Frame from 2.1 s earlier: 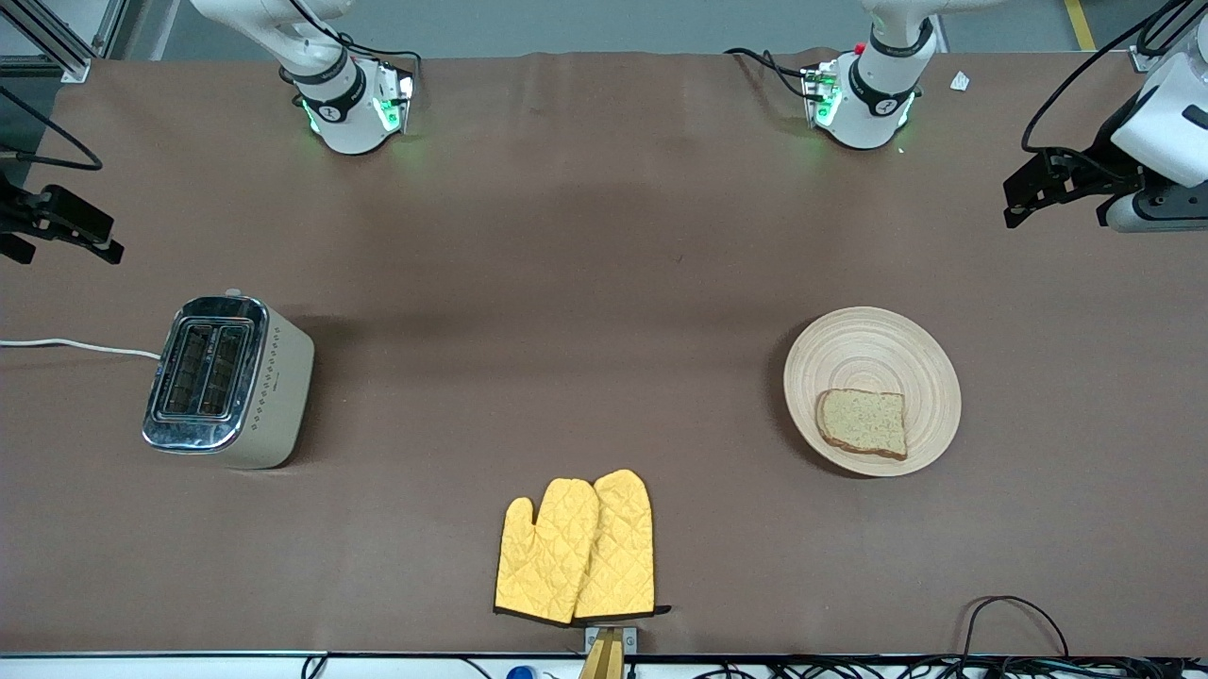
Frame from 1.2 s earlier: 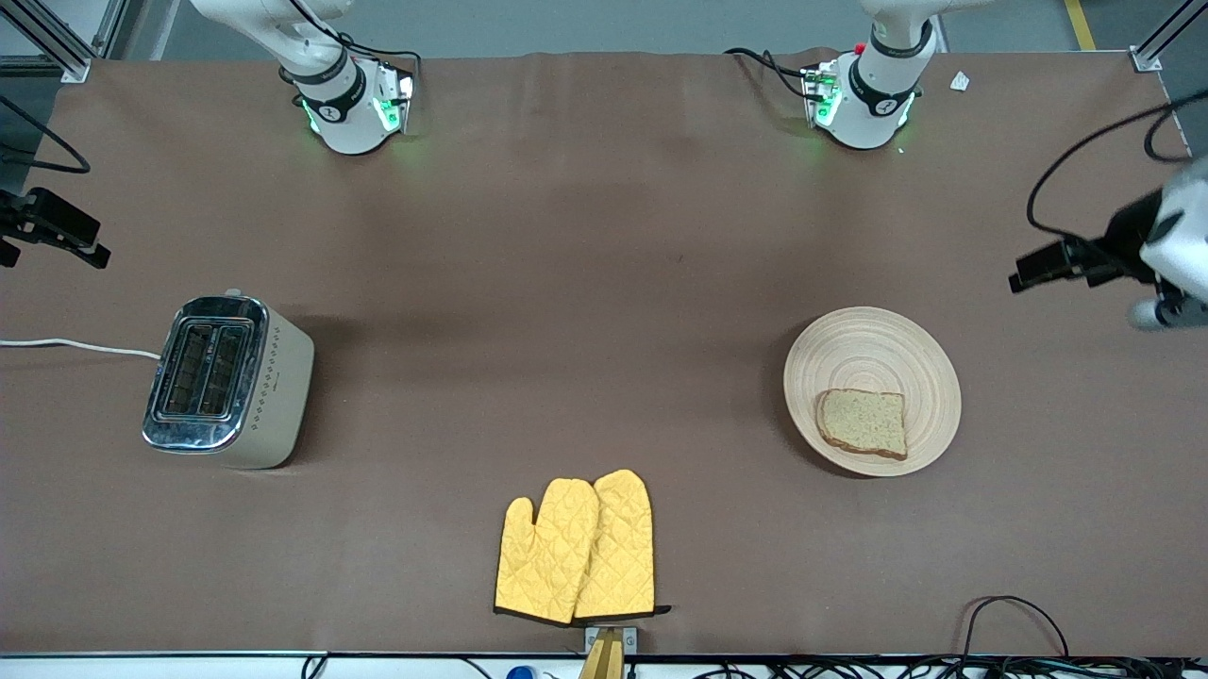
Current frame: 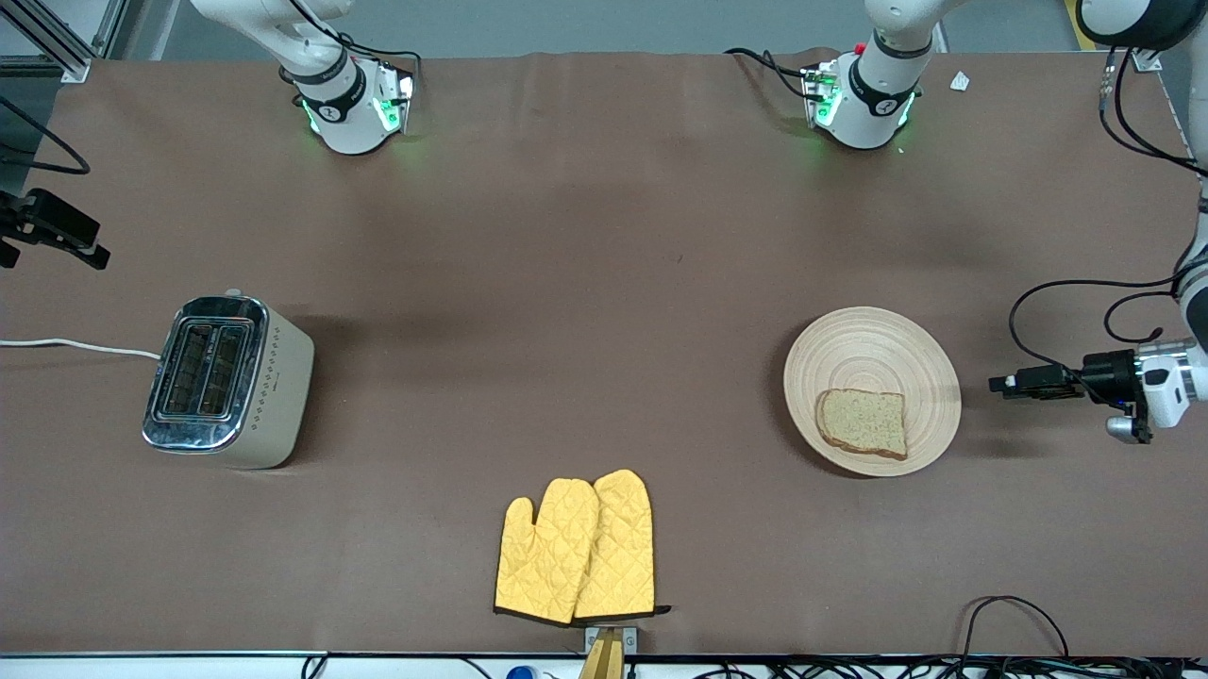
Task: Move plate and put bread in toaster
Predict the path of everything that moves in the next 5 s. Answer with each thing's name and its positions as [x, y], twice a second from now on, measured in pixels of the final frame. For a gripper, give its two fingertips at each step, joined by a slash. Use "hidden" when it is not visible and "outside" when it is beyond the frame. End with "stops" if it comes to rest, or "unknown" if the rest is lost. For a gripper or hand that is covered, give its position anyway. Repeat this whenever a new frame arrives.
round wooden plate: [872, 390] [872, 390] [871, 390] [856, 390] [781, 380] [693, 367] [605, 354] [582, 349] stops
slice of bread: [863, 422] [863, 422] [861, 422] [845, 422] [769, 411] [682, 397] [594, 384] [571, 378] stops
robot's left gripper: [993, 386]/[1006, 393] [956, 397]/[961, 401] [945, 400]/[948, 402] [935, 401]/[936, 402] [865, 398]/[865, 400] [744, 386]/[745, 388] [662, 366]/[664, 368] [649, 363]/[652, 365] [662, 382]/[679, 392] [741, 418]/[767, 428] [808, 426]/[844, 436]
robot's right gripper: [18, 261]/[103, 262] [18, 261]/[103, 262] [18, 261]/[103, 262] [18, 261]/[103, 262] [18, 261]/[103, 262] [18, 261]/[103, 262] [19, 261]/[103, 262] [19, 261]/[104, 262] [22, 262]/[106, 264] [126, 298]/[198, 294] [297, 346]/[361, 339]

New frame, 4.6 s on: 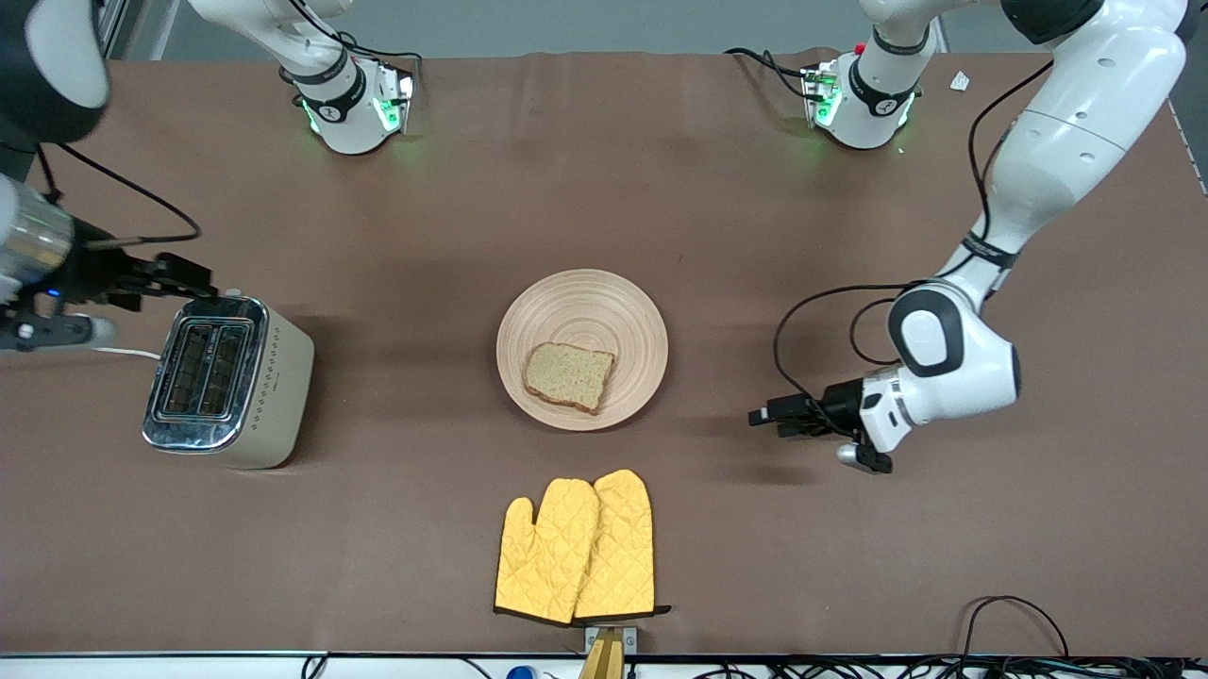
slice of bread: [570, 377] [570, 377] [570, 377] [570, 377] [570, 377] [570, 377] [570, 377] [554, 378] [524, 379] [419, 371] [315, 362]
robot's left gripper: [750, 420]/[777, 431] [812, 425]/[849, 434] [832, 395]/[884, 396] [895, 349]/[962, 348] [967, 308]/[1046, 305] [1019, 256]/[1107, 247] [1026, 252]/[1112, 242] [1029, 222]/[1108, 210] [1014, 209]/[1092, 199] [1006, 209]/[1085, 199] [1001, 214]/[1079, 204]
robot's right gripper: [142, 303]/[213, 298] [315, 351]/[379, 343] [452, 362]/[509, 357] [508, 375]/[557, 371] [521, 375]/[561, 371] [523, 375]/[558, 372] [516, 380]/[552, 376] [533, 380]/[538, 380] [508, 367]/[511, 366] [376, 361]/[380, 361] [221, 351]/[226, 350]

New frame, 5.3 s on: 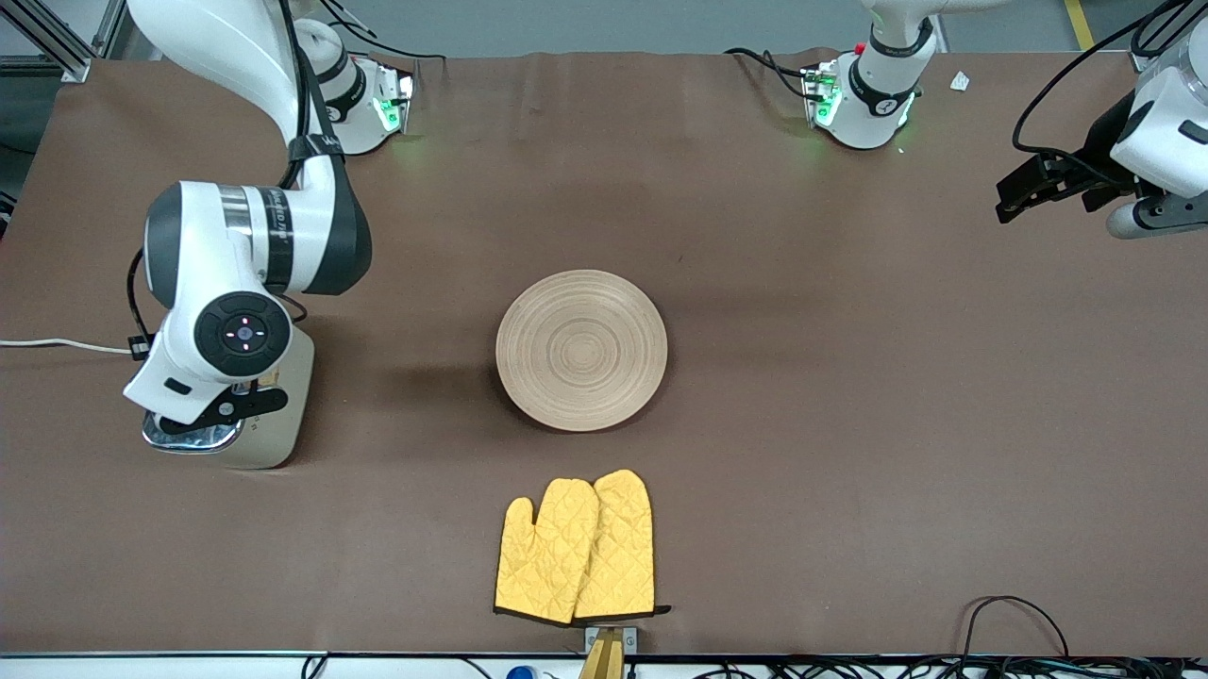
slice of bread: hidden [163, 334] [168, 341] [179, 343] [198, 347] hidden hidden [221, 377] stops
robot's right gripper: [184, 339]/[188, 338] [140, 342]/[144, 341] [148, 351]/[152, 351] [159, 350]/[162, 350] [178, 347]/[183, 347] [177, 347]/[235, 351] [137, 324]/[214, 331] [67, 286]/[145, 291] [47, 262]/[125, 267] [10, 267]/[89, 274] [30, 270]/[108, 274]

